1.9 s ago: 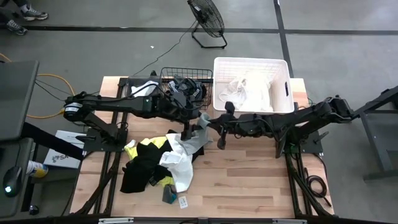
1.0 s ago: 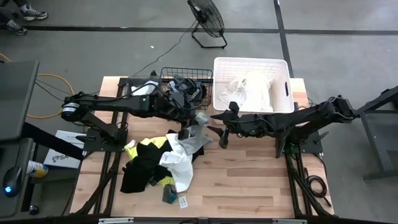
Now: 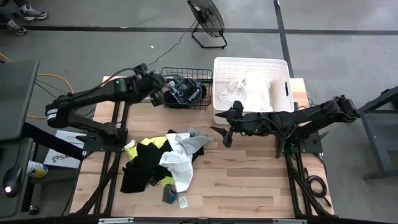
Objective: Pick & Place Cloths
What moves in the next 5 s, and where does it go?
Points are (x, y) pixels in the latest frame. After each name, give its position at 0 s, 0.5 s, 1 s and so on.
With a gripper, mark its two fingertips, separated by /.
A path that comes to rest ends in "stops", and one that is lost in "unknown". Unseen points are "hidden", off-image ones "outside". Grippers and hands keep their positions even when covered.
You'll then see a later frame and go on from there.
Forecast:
robot's left gripper: (157, 78)/(158, 79) (147, 67)/(148, 68) (148, 69)/(148, 70) (150, 73)/(150, 74) (147, 76)/(147, 77) (146, 79)/(146, 80) stops
robot's right gripper: (211, 126)/(215, 115) (211, 126)/(215, 115) (212, 127)/(216, 116) (213, 127)/(217, 116) (213, 128)/(217, 117) (215, 125)/(219, 114) (216, 121)/(221, 111) (216, 121)/(221, 110) (216, 121)/(221, 110) stops

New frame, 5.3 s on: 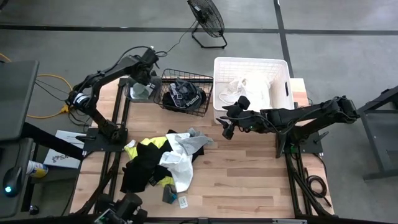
robot's left gripper: (143, 81)/(144, 81) (144, 79)/(144, 80) (147, 84)/(148, 84) (147, 84)/(147, 85) (147, 83)/(148, 84) (146, 86)/(147, 86) (148, 89)/(150, 89) (144, 84)/(151, 85) (144, 80)/(151, 81) (155, 87)/(159, 92) (160, 95)/(164, 101)
robot's right gripper: (217, 118)/(222, 108) (217, 118)/(222, 108) (218, 119)/(223, 109) (218, 119)/(223, 109) (218, 119)/(223, 109) (217, 121)/(223, 111) (217, 126)/(221, 115) (217, 129)/(221, 118) (211, 140)/(214, 129) (207, 144)/(211, 134) (206, 143)/(209, 134)

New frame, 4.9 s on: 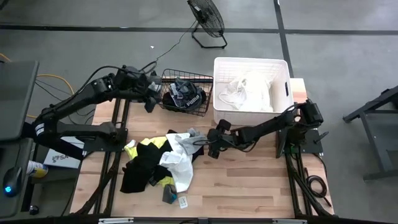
light grey sock: (195, 141) (194, 141) (196, 139) (201, 136) (206, 132) (209, 125) (212, 118) (212, 116) (211, 115) (209, 114) (206, 117)
robot's left gripper: (158, 94)/(162, 99) (162, 101)/(165, 108) (163, 105)/(166, 112) (172, 108)/(174, 116) (187, 122)/(186, 132) (199, 127)/(197, 137) (203, 123)/(201, 134) (205, 118)/(203, 135) (206, 107)/(208, 124) (204, 101)/(208, 118) (206, 108)/(208, 121)
robot's right gripper: (206, 143)/(210, 133) (207, 141)/(208, 139) (209, 146)/(209, 146) (215, 139)/(215, 139) (214, 128)/(214, 128) (213, 123)/(213, 123) (215, 111)/(215, 111) (215, 109)/(215, 109) (213, 106)/(213, 106) (206, 113)/(206, 113) (205, 115)/(205, 115)

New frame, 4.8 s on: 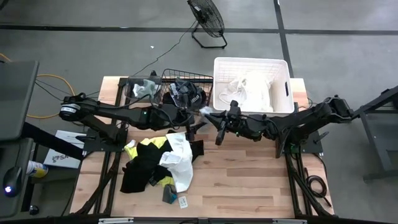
light grey sock: (206, 117) (206, 117) (203, 114) (189, 102) (156, 87) (149, 88) (146, 90) stops
robot's left gripper: (205, 106)/(208, 122) (206, 113)/(207, 116) (205, 115)/(205, 115) (190, 99)/(190, 99) (153, 79)/(153, 79) (138, 78)/(138, 78) (137, 78)/(137, 78) (140, 78)/(141, 78) (142, 85)/(142, 85) (144, 89)/(144, 89) (144, 89)/(145, 89)
robot's right gripper: (205, 115)/(205, 115) (205, 115)/(205, 115) (205, 118)/(206, 116) (207, 121)/(213, 111) (208, 122)/(214, 111) (208, 122)/(214, 111) stops

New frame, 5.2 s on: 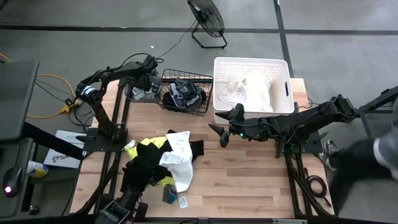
robot's left gripper: (143, 88)/(145, 88) (138, 81)/(145, 84) (139, 92)/(144, 94) (142, 101)/(142, 101) (143, 92)/(143, 92) (144, 91)/(144, 91) (146, 92)/(146, 92) (147, 90)/(147, 90) (148, 88)/(152, 90) (149, 101)/(153, 106) (157, 130)/(157, 137)
robot's right gripper: (209, 124)/(215, 114) (209, 125)/(215, 115) (209, 125)/(215, 115) (209, 125)/(215, 115) (209, 125)/(215, 115) (209, 125)/(215, 115) (209, 126)/(215, 116) (210, 126)/(215, 116) (210, 127)/(215, 117) (210, 129)/(215, 119) (212, 134)/(216, 123)

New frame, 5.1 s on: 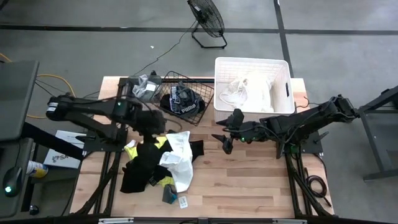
white underwear with black waistband: (178, 161) (178, 161) (178, 161) (178, 161) (180, 156) (185, 131) (182, 97) (177, 91) (178, 96) (179, 100) (180, 102)
robot's left gripper: (159, 135)/(159, 142) (163, 150)/(161, 157) (165, 161)/(163, 168) (165, 162)/(165, 163) (170, 153)/(170, 153) (179, 112)/(179, 112) (173, 78)/(173, 78) (172, 73)/(172, 73) (176, 86)/(176, 86) (175, 96)/(175, 96) (173, 104)/(173, 104)
robot's right gripper: (212, 134)/(216, 124) (214, 142)/(217, 130) stops

